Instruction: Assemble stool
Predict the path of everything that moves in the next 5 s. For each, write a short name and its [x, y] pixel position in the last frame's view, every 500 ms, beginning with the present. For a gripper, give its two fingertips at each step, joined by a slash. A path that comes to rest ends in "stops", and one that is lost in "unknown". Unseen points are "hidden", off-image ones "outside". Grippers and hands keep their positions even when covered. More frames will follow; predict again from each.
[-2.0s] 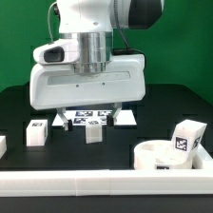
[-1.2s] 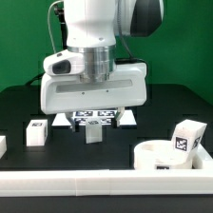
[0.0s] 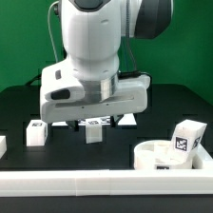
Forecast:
white stool leg: [94, 130] [94, 130] [94, 130] [94, 130] [94, 130] [95, 130] [98, 123] [109, 100] [115, 105] [118, 111] [116, 115]
gripper: [78, 130]/[110, 126] [74, 129]/[106, 127] [75, 129]/[106, 127] [78, 131]/[109, 129] [78, 134]/[108, 131] [86, 134]/[101, 133] [86, 130]/[102, 129] [102, 98]/[119, 97] [102, 107]/[119, 106] [109, 111]/[127, 109] [105, 111]/[125, 110]

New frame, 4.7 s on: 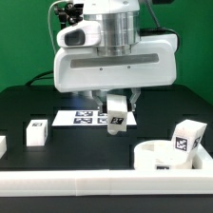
white stool leg: [117, 114] [116, 116] [122, 116] [131, 115] [138, 116] [145, 116] [147, 125] [145, 129] [142, 131] [137, 132] [132, 132]
round white stool seat: [163, 158] [163, 158] [163, 158] [163, 158] [163, 158] [163, 158] [163, 158] [162, 158] [159, 158] [154, 158] [150, 158]
white stool leg: [186, 142] [186, 142] [186, 142] [186, 142] [186, 142] [186, 142] [186, 142] [184, 142] [181, 142] [176, 142] [171, 142]
gripper: [106, 113]/[125, 112] [107, 109]/[126, 108] [107, 109]/[126, 108] [126, 108]/[147, 106] [126, 111]/[147, 108] [134, 111]/[154, 108] [136, 117]/[157, 114] [135, 125]/[155, 122] [133, 127]/[153, 124] [125, 127]/[145, 124] [124, 127]/[144, 125]

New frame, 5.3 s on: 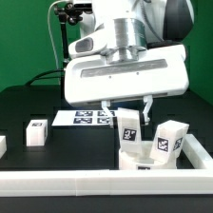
gripper: [118, 128]/[138, 126] [115, 127]/[136, 125] [108, 128]/[147, 124] [108, 114]/[149, 109] [110, 115]/[150, 110] [106, 114]/[146, 105] [109, 114]/[149, 105] [109, 117]/[141, 105] [119, 121]/[132, 110] [132, 130]/[129, 119] [131, 128]/[129, 122]

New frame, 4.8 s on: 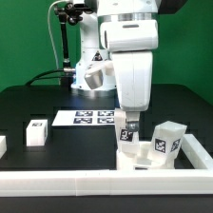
white stool leg: [127, 134] [128, 133] [129, 133] [130, 133] [135, 133] [147, 133] [147, 134] [150, 135] [151, 135] stops
round white stool seat: [145, 159] [146, 160] [148, 161] [150, 161] [157, 161] [168, 161] stops
white stool leg: [166, 143] [169, 144] [169, 146] [169, 147] [175, 148] [187, 148] stops
gripper: [132, 130]/[129, 120] [131, 128]/[130, 122] [124, 129]/[133, 123] [123, 129]/[138, 124] [126, 129]/[146, 125] [137, 128]/[158, 126] [136, 127]/[155, 128] [142, 126]/[155, 129] [147, 126]/[154, 130] [138, 113]/[159, 117] [136, 112]/[165, 113]

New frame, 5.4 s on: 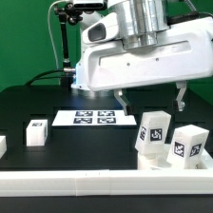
white stool leg: [153, 135] [153, 135] [153, 135] [153, 135] [153, 135] [153, 135] [153, 135] [152, 134] [148, 134] [146, 135] [143, 135]
round white stool seat: [168, 161] [168, 161] [168, 161] [168, 161] [168, 161] [168, 161] [168, 161] [168, 161] [165, 161] [163, 161] [161, 161]
white stool leg: [187, 148] [187, 148] [187, 148] [187, 148] [187, 148] [187, 148] [187, 148] [188, 148] [183, 148] [181, 148] [177, 148]
gripper: [134, 115]/[174, 111] [132, 116]/[173, 110] [133, 117]/[168, 110] [133, 118]/[160, 111] [140, 116]/[153, 109] [151, 121]/[143, 114] [155, 132]/[146, 125] [152, 130]/[147, 126] [143, 131]/[146, 126] [138, 131]/[149, 126] [132, 130]/[149, 127]

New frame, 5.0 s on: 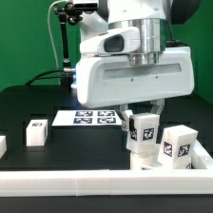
round white stool seat: [161, 161] [166, 161] [167, 161] stops
white stool leg: [177, 148] [183, 148] [185, 148] stops
gripper: [132, 130]/[149, 127] [136, 130]/[157, 128] [137, 130]/[157, 130] [139, 129]/[154, 131] [144, 129]/[153, 131] [146, 128]/[151, 132] [141, 113]/[153, 114] [140, 112]/[155, 112] [131, 111]/[167, 107] [127, 113]/[168, 106] [126, 116]/[163, 109]

